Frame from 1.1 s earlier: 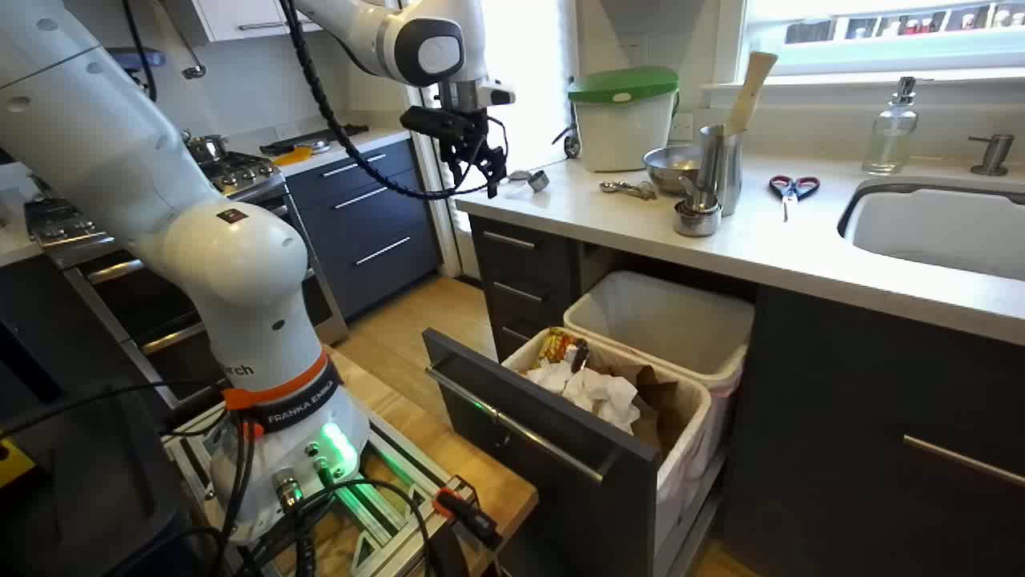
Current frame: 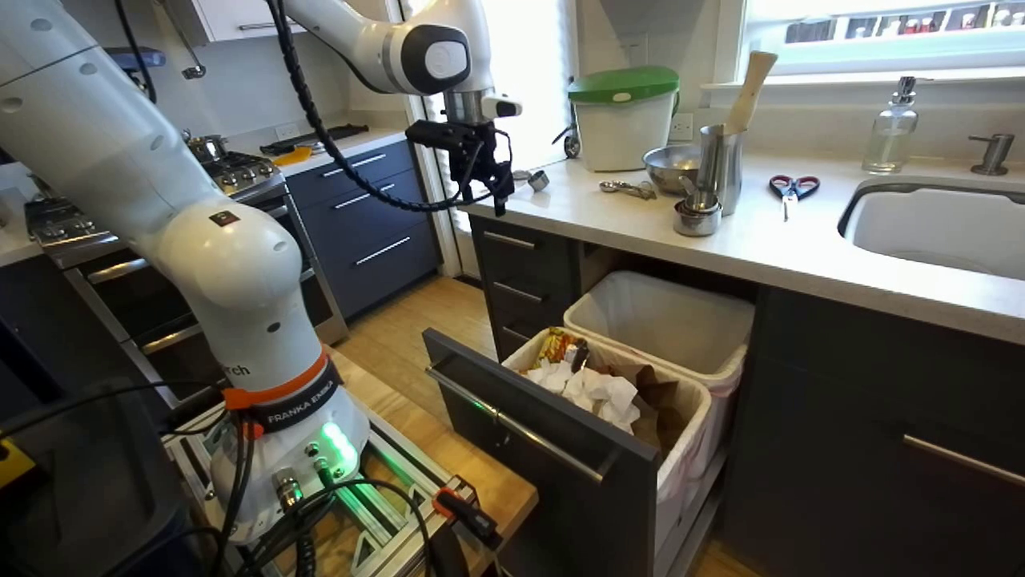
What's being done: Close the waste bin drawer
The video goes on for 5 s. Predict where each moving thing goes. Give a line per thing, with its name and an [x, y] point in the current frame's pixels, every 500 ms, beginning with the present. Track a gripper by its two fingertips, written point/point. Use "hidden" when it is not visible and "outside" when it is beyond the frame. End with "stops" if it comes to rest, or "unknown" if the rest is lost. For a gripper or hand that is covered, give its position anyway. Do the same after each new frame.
dark gray waste bin drawer: [580, 430] [580, 430] [580, 430] [580, 430] [580, 430] [580, 430] [580, 430] [581, 429] [587, 426] [592, 423] [601, 419]
gripper: [500, 215]/[470, 206] [501, 260]/[467, 252] [484, 300]/[447, 289] [476, 308]/[439, 296] [471, 310]/[434, 297] [449, 332]/[417, 317] [423, 354]/[412, 346] [425, 363]/[425, 363] [424, 362]/[424, 362] [444, 360]/[445, 360] [484, 347]/[484, 347]

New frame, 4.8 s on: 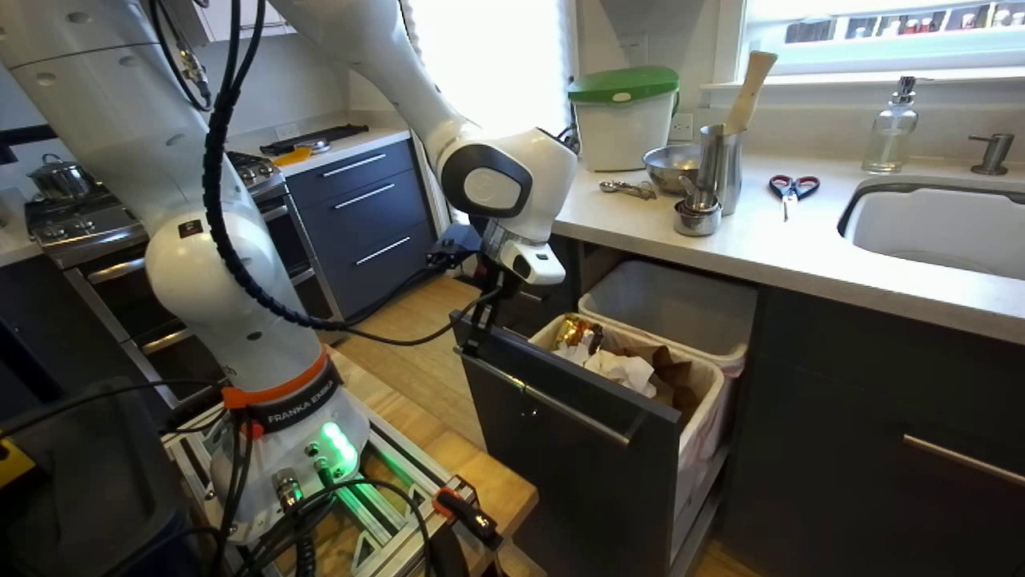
dark gray waste bin drawer: [596, 422] [609, 416] [618, 413] [624, 410] [628, 408] [632, 406] [641, 400] [652, 393] [663, 386] stops
gripper: [469, 354]/[469, 354] [508, 335]/[508, 335] [541, 311]/[541, 310] [543, 308]/[544, 307] [543, 303]/[543, 302] [547, 293]/[547, 293] [573, 283]/[573, 283] [592, 263]/[593, 263] [600, 246]/[600, 245] [605, 258]/[605, 258] [590, 270]/[592, 268]

